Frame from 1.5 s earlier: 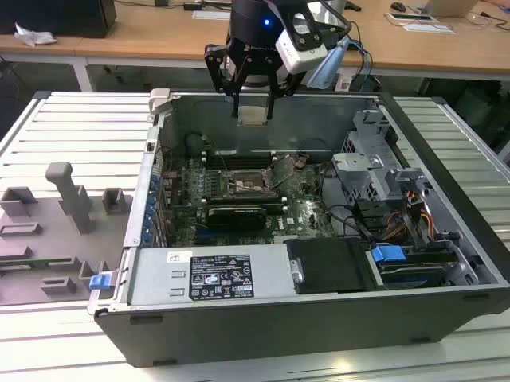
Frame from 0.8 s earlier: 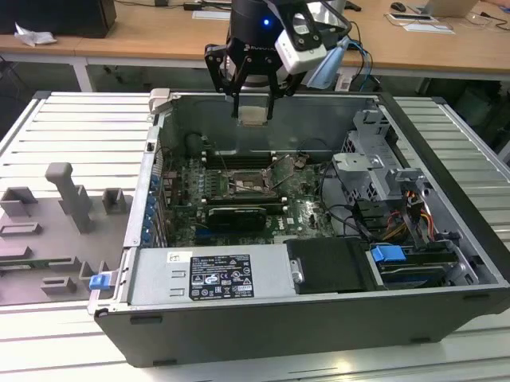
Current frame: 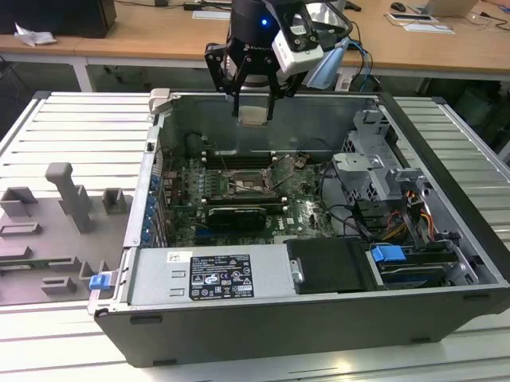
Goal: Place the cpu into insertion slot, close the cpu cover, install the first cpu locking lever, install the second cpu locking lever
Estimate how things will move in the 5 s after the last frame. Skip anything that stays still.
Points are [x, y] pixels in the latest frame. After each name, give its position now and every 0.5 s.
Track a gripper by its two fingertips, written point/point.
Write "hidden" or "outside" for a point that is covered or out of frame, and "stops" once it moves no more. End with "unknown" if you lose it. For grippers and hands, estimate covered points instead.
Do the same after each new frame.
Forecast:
gripper: [267, 119]/[239, 117] [268, 120]/[240, 116] [268, 120]/[240, 116] [269, 121]/[241, 116] [269, 122]/[242, 116] [270, 123]/[243, 116] [270, 124]/[244, 115] [270, 125]/[245, 115] [271, 125]/[246, 115] stops

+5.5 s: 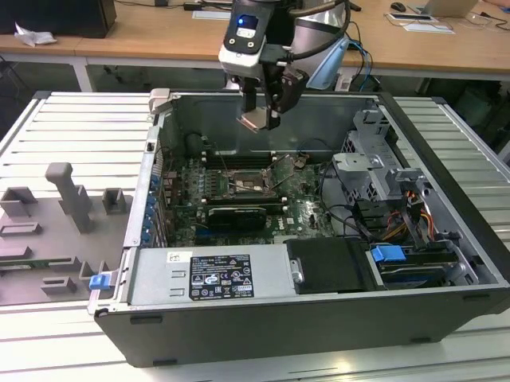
silver CPU chip: [257, 119] [258, 120] [258, 122] [259, 123] [259, 124] [260, 126] [260, 127] [260, 129] [260, 133] [260, 136] [259, 141]
gripper: [271, 129]/[251, 115] [270, 130]/[253, 116] [270, 132]/[256, 116] [269, 133]/[258, 117] [268, 135]/[260, 118] [268, 137]/[261, 119] [267, 138]/[261, 121] [267, 141]/[261, 123] [266, 145]/[261, 127] [265, 148]/[261, 131] [264, 152]/[260, 135]

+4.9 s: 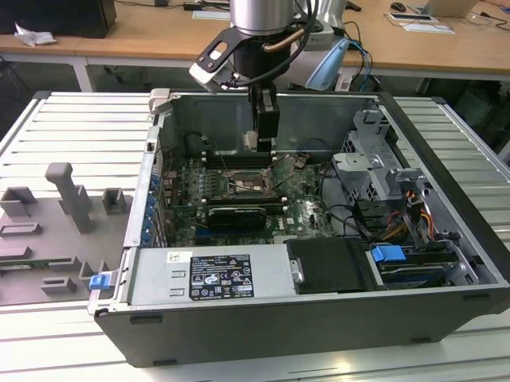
silver CPU chip: [259, 140] [258, 143] [258, 147] [257, 150] [257, 152] [257, 155] [256, 159] [255, 164] [254, 169] stops
gripper: [264, 151]/[260, 134] [263, 155]/[260, 138] [263, 158]/[259, 141] [262, 161]/[259, 144] [262, 163]/[258, 146] [262, 165]/[258, 148] [261, 170]/[258, 153] [261, 175]/[257, 159] [258, 180]/[255, 163] [257, 181]/[253, 165] [256, 183]/[253, 167]

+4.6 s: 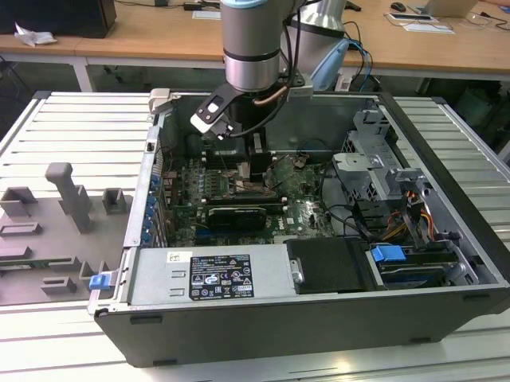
gripper: [256, 182]/[253, 165] [255, 184]/[252, 167] [255, 186]/[252, 169] [254, 186]/[251, 170] [254, 187]/[251, 171] [253, 188]/[251, 172] [253, 187]/[250, 171] [252, 188]/[250, 172] stops

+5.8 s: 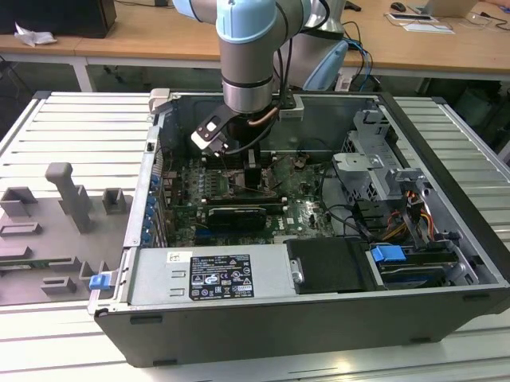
gripper: [252, 192]/[250, 176] [252, 192]/[250, 174] [252, 191]/[250, 172] [252, 186]/[250, 174] [251, 180]/[251, 179] [251, 179]/[251, 179] [251, 178]/[251, 178] [252, 177]/[252, 177] [254, 176]/[254, 176] [254, 171]/[254, 171] [255, 164]/[255, 164]

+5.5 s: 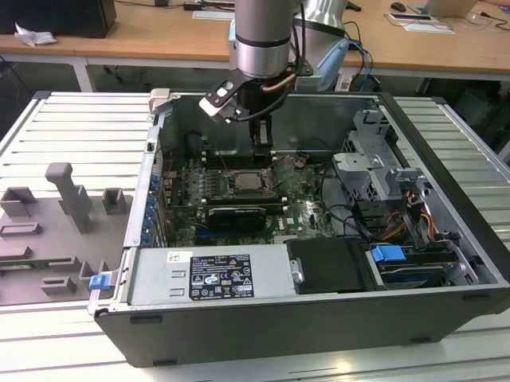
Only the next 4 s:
gripper: [258, 163]/[258, 163] [262, 163]/[262, 163] [266, 163]/[266, 163] [268, 158]/[268, 158] [274, 158]/[274, 158] [280, 158]/[280, 158] [286, 159]/[286, 159] [292, 160]/[292, 159] [300, 162]/[300, 161]

